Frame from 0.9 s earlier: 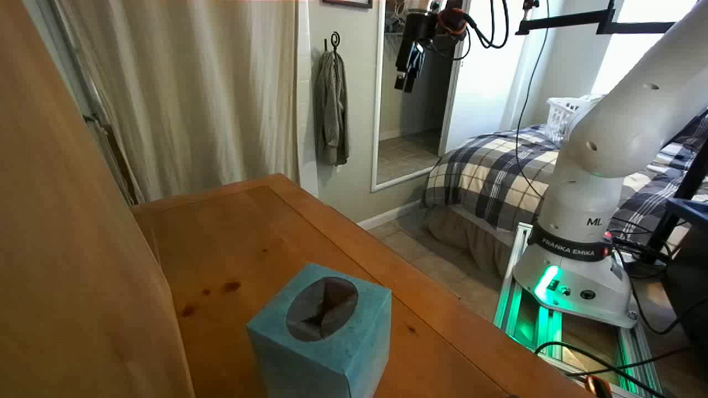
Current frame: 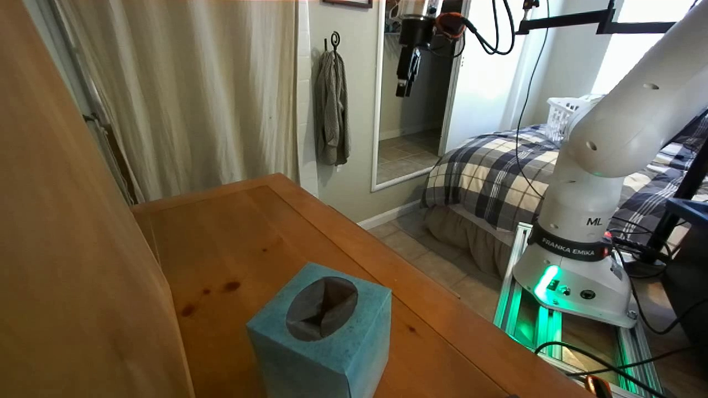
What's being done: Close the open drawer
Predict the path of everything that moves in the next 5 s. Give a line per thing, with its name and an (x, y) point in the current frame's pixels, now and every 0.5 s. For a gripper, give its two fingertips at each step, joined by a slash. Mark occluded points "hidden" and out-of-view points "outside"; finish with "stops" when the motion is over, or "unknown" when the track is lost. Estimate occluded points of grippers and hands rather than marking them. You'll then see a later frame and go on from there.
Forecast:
gripper: (406, 96)/(400, 98) (402, 136)/(406, 146) (392, 170)/(398, 185) (391, 199)/(400, 214) (390, 197)/(398, 212) (391, 212)/(403, 226) (389, 227)/(403, 241) (386, 242)/(401, 258) (384, 250)/(400, 267) (375, 255)/(393, 273) (366, 268)/(388, 287)

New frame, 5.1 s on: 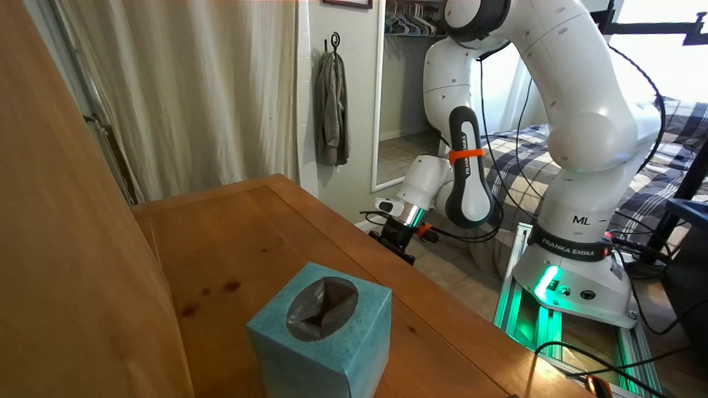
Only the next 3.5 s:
gripper: (363, 270)/(386, 288) (340, 280)/(361, 299) (338, 273)/(356, 292) (358, 227)/(373, 243) (397, 212)/(408, 228) (408, 211)/(408, 223) (403, 179)/(393, 181) (412, 134)/(404, 136)

